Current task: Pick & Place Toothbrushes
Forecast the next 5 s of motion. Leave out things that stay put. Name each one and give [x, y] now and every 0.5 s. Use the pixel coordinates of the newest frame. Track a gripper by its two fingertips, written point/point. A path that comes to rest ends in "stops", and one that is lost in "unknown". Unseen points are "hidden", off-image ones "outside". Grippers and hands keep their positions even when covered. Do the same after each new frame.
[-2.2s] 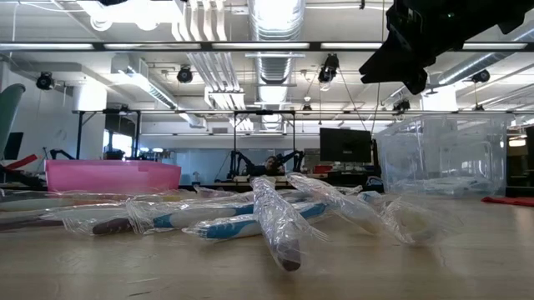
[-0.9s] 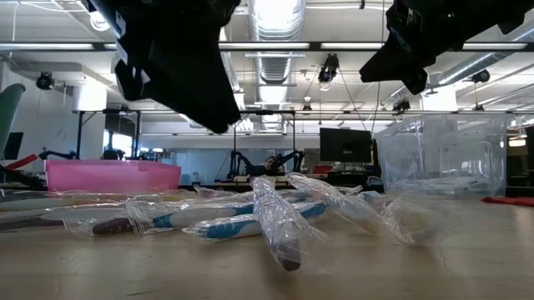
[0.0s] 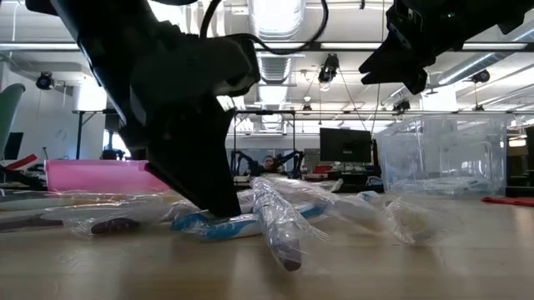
wrapped blue and white toothbrush: [254, 208] [248, 173] [243, 138] [243, 95] [255, 51] hidden hidden hidden hidden hidden hidden
wrapped purple and white toothbrush: [275, 220] [290, 225] [304, 230] [316, 233] stops
wrapped blue and white toothbrush: [279, 219] [287, 222] [294, 224] [301, 226] stops
wrapped orange and white toothbrush: [334, 203] [349, 203] [364, 204] [376, 203] [380, 199] stops
wrapped pale toothbrush: [400, 217] [427, 219] [454, 221] [481, 223] [499, 223] stops
robot's left gripper: [221, 218]/[231, 220] [226, 221]/[228, 221] [214, 178]/[216, 178] [217, 88]/[218, 88] [239, 25]/[241, 26] outside outside outside outside outside outside
robot's right gripper: [359, 72]/[362, 82] [359, 71]/[361, 83] [358, 69]/[361, 82] [358, 70]/[360, 81] [359, 69]/[359, 76] [357, 14]/[355, 19] outside outside outside outside outside

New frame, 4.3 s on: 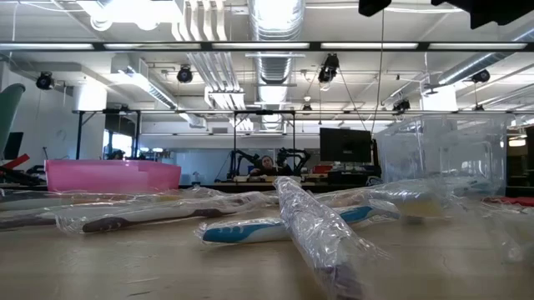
wrapped blue and white toothbrush: hidden hidden hidden hidden hidden hidden hidden hidden [336, 42] [353, 46] [378, 56]
robot's left gripper: outside outside outside outside outside outside outside [236, 13]/[240, 1] [194, 49]/[195, 36] [192, 42]/[193, 32] [192, 41]/[192, 32]
robot's right gripper: outside outside outside outside outside outside outside outside [331, 27]/[331, 29] [347, 60]/[347, 61] [380, 60]/[381, 60]

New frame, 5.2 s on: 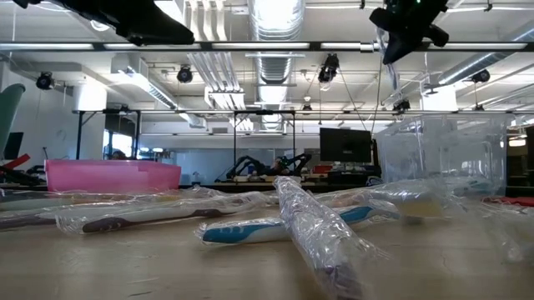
wrapped blue and white toothbrush: [387, 62] [397, 80] [406, 97] [421, 111] [431, 123] [433, 133] [436, 143] [444, 181] stops
robot's left gripper: [192, 40]/[192, 36] [191, 46]/[191, 45] [192, 51]/[194, 50] [191, 56]/[193, 53] [191, 56]/[193, 54] [191, 56]/[193, 53] [190, 56]/[192, 54] stops
robot's right gripper: [385, 65]/[386, 65] [405, 86]/[407, 86] [413, 108]/[414, 108] [429, 116]/[430, 116] [438, 129]/[439, 129] [439, 145]/[440, 145] [439, 149]/[441, 148] [436, 147]/[444, 145] [409, 109]/[418, 109] [342, 71]/[347, 74] [313, 98]/[315, 100]

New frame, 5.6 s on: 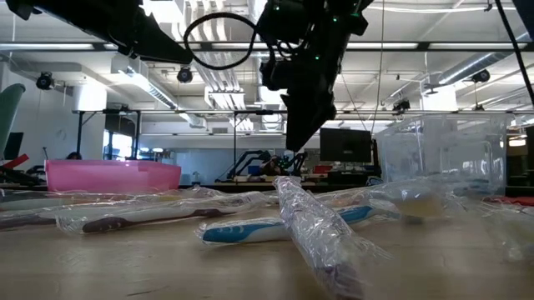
wrapped purple and white toothbrush: [257, 195] [257, 195] [257, 195] [257, 195] [257, 195] [257, 195] [257, 195] [257, 195] [262, 191] [276, 163] [309, 112]
robot's left gripper: [189, 60]/[191, 58] [189, 60]/[191, 59] [189, 62]/[190, 61] [177, 77]/[178, 82] [150, 34]/[160, 41] [150, 33]/[161, 39] [150, 33]/[161, 39] [151, 33]/[161, 39] [151, 33]/[161, 39] [151, 34]/[162, 39] [183, 28]/[186, 24]
robot's right gripper: [289, 148]/[294, 150] [275, 174]/[282, 175] [267, 178]/[275, 180] [267, 148]/[271, 150] [271, 159]/[275, 160] [277, 176]/[282, 177] [269, 181]/[276, 183] [283, 202]/[290, 203] [288, 204]/[289, 204] [300, 164]/[300, 164] [341, 112]/[342, 112]

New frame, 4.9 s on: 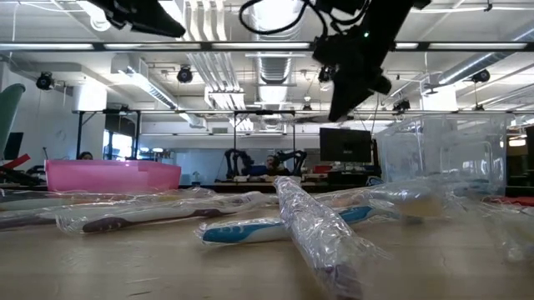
wrapped purple and white toothbrush: [300, 121] [343, 77] [399, 56] [459, 40] [526, 48] hidden hidden hidden hidden hidden hidden
robot's left gripper: [179, 34]/[183, 32] [189, 12]/outside outside outside outside outside outside stops
robot's right gripper: [333, 121]/[333, 121] [366, 72]/[367, 73] [427, 42]/[427, 44] outside outside outside outside outside outside outside outside

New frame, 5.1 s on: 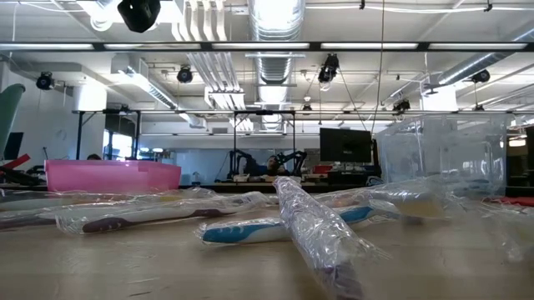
robot's left gripper: outside outside outside outside outside outside [191, 9]/outside [208, 13]/outside stops
robot's right gripper: outside outside outside outside [417, 1]/[418, 6] [419, 28]/[412, 31] [465, 90]/[449, 90] [508, 118]/[476, 123] [525, 156]/[475, 160] outside/[494, 210] outside/[531, 265]

